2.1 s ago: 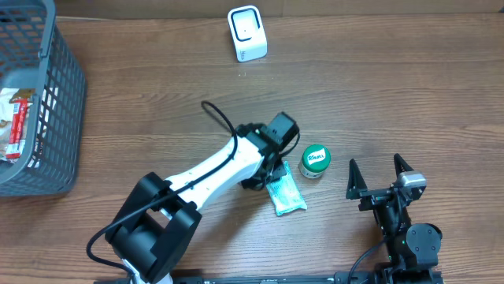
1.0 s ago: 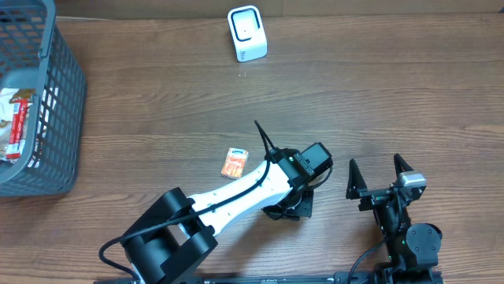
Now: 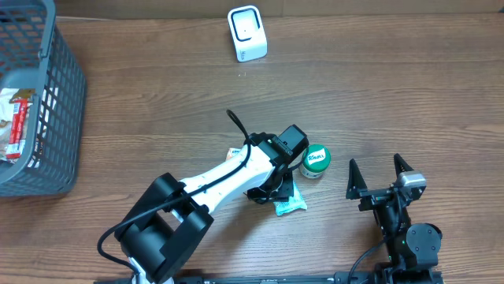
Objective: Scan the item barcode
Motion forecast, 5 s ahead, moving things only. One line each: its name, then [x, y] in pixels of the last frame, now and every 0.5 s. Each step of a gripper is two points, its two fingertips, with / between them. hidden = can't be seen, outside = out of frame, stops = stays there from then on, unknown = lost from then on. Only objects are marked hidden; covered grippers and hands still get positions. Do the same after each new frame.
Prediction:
teal packet: [284, 189] [282, 179] [280, 169] [279, 165] [279, 165] [280, 164] [284, 151] [284, 148] [283, 145] [282, 142] [281, 140]
robot's left gripper: [268, 200]/[280, 199] [274, 202]/[283, 200] [268, 177]/[272, 177] [257, 139]/[266, 141] [272, 171]/[272, 171] [277, 187]/[277, 187] [262, 161]/[262, 161] [264, 138]/[264, 138] [279, 138]/[279, 138] [278, 164]/[278, 164] [233, 129]/[233, 129]

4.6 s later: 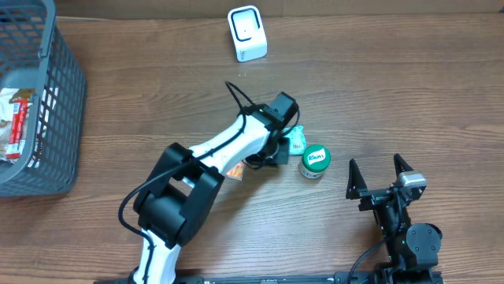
teal packet: [282, 141] [280, 140] [279, 140] [279, 141] [276, 142] [272, 143] stops
robot's left gripper: [269, 161]/[269, 161] [228, 129]/[228, 129] [275, 99]/[275, 99] [304, 124]/[304, 124] [289, 137]/[289, 137] [282, 126]/[282, 126] [231, 137]/[236, 138] [225, 129]/[234, 131] [208, 155]/[227, 156] [212, 155]/[228, 156] [222, 162]/[234, 162]

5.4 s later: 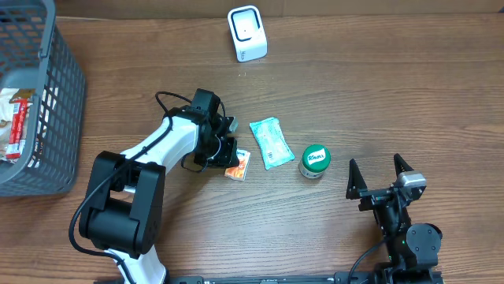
small orange pack: [238, 164] [224, 151] [232, 154] hidden hidden [235, 159] [237, 159] [242, 157] stops
robot's left gripper: [232, 165]/[233, 165] [218, 148]/[218, 148] [230, 156]/[230, 156] [229, 155]/[234, 157] [227, 144]/[246, 151] [218, 147]/[245, 152] [230, 164]/[242, 166] [239, 163]/[252, 164] [229, 141]/[257, 144] [122, 72]/[169, 70] [31, 68]/[77, 51]

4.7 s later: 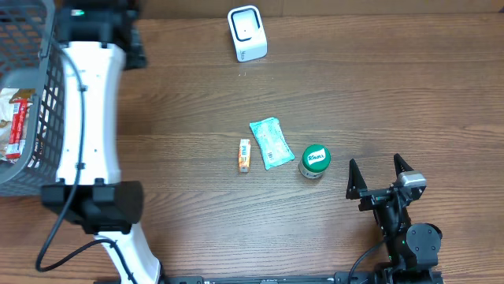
beige snack pouch with red strip: [11, 126] [11, 126] [11, 126] [11, 126] [11, 126] [11, 126] [9, 117] [4, 88] [49, 86] [148, 113] [185, 144]
robot's left gripper: [75, 68]/[122, 60] outside/[45, 43] outside outside/[24, 106] [12, 137]/[48, 127] [25, 137]/[37, 133] [26, 127]/[32, 124] outside [41, 76]/[49, 70] [151, 114]/[159, 112] [191, 153]/[198, 152]

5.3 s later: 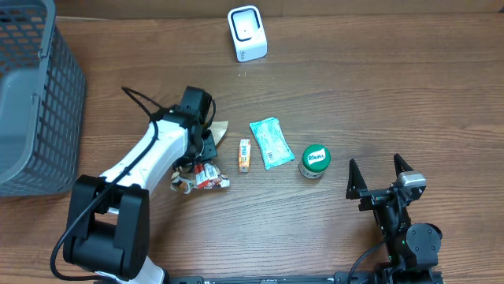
robot's left gripper: [194, 159]/[201, 157] [188, 167]/[207, 161] [180, 174]/[214, 163] [167, 147]/[205, 137] [158, 118]/[199, 106] stops
robot's right gripper: [353, 161]/[394, 155] [353, 161]/[394, 155] [353, 161]/[394, 155] [353, 161]/[394, 155] [353, 161]/[394, 155] [353, 161]/[394, 155] [353, 161]/[394, 155] [353, 161]/[394, 155] [352, 162]/[393, 155] [345, 166]/[382, 157] [373, 154]/[419, 147]

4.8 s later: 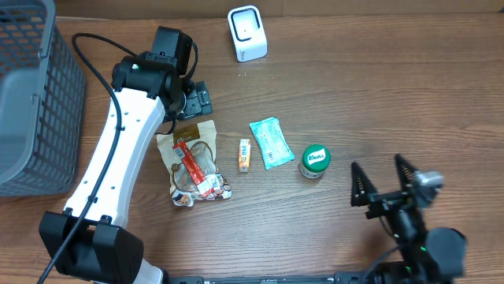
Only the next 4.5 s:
green-lidded jar: [315, 161] [315, 161] [315, 161] [315, 161] [315, 161] [317, 163] [317, 155] stops
robot's right gripper: [357, 163]/[399, 154] [373, 128]/[420, 130] [330, 116]/[357, 129] [319, 139]/[349, 154] [305, 149]/[336, 162] [306, 161]/[331, 170] [308, 153]/[334, 156] [307, 151]/[341, 156] [314, 150]/[336, 158] [305, 160]/[341, 154]

